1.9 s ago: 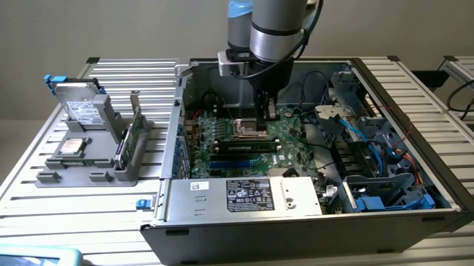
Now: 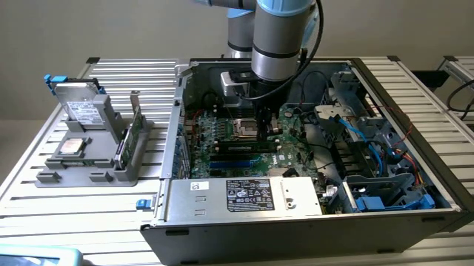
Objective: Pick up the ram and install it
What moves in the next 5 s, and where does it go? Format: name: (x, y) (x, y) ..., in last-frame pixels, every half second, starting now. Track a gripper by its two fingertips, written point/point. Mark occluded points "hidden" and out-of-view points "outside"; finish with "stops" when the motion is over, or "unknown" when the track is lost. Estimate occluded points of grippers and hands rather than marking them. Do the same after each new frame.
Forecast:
gripper: (261, 141)/(261, 141) (262, 142)/(262, 142) (262, 142)/(262, 143) (262, 145)/(262, 145) (262, 141)/(262, 141) (259, 140)/(259, 140) (252, 140)/(252, 140) (244, 141)/(244, 141) (239, 144)/(239, 144) (238, 144)/(238, 144) (238, 138)/(238, 138)

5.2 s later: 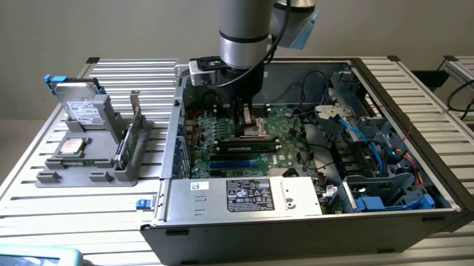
gripper: (239, 135)/(239, 135) (241, 133)/(241, 133) (242, 133)/(242, 133) (242, 133)/(242, 133) (243, 131)/(243, 132) (247, 124)/(247, 124) (248, 121)/(248, 121) stops

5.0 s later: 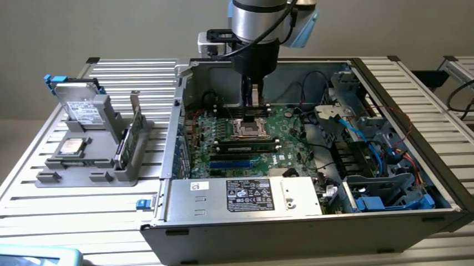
gripper: (248, 120)/(248, 121) (248, 118)/(248, 118) (249, 114)/(249, 115) (249, 111)/(249, 111) stops

